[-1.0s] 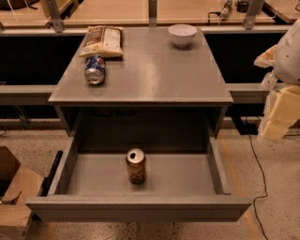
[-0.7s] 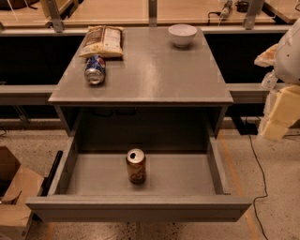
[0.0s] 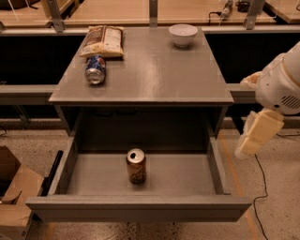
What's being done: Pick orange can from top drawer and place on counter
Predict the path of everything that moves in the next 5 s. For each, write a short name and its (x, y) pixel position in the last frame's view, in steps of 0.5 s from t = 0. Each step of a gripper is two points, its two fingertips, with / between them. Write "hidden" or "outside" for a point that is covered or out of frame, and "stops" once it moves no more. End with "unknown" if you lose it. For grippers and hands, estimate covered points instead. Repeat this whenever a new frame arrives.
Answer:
orange can: (136, 166) (136, 166) (136, 166) (136, 166) (136, 166) (136, 166) (136, 166) (135, 165) (132, 162) (132, 160) (141, 149)
robot gripper: (240, 155)/(242, 83) (218, 167)/(221, 105) (194, 173)/(198, 121) (190, 175)/(195, 123) (174, 173)/(181, 123) (157, 172)/(164, 123) (142, 175)/(148, 128) (136, 178)/(141, 137) (127, 173)/(132, 147) (125, 167)/(130, 147) (134, 156)/(139, 136)

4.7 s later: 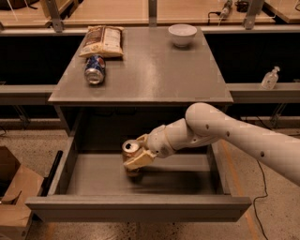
orange can: (132, 158) (145, 145) (159, 126) (171, 105) (176, 87) (180, 83) (185, 80) (187, 74) (186, 73) stops
robot gripper: (126, 165)/(131, 146) (138, 152)/(144, 131) (154, 132)/(158, 110) (166, 111)/(169, 88) (172, 93)/(173, 70) (174, 89)/(179, 67) (176, 84)/(184, 64) (178, 77)/(187, 59) (177, 76)/(186, 60) (176, 78)/(188, 58) (174, 86)/(194, 51)

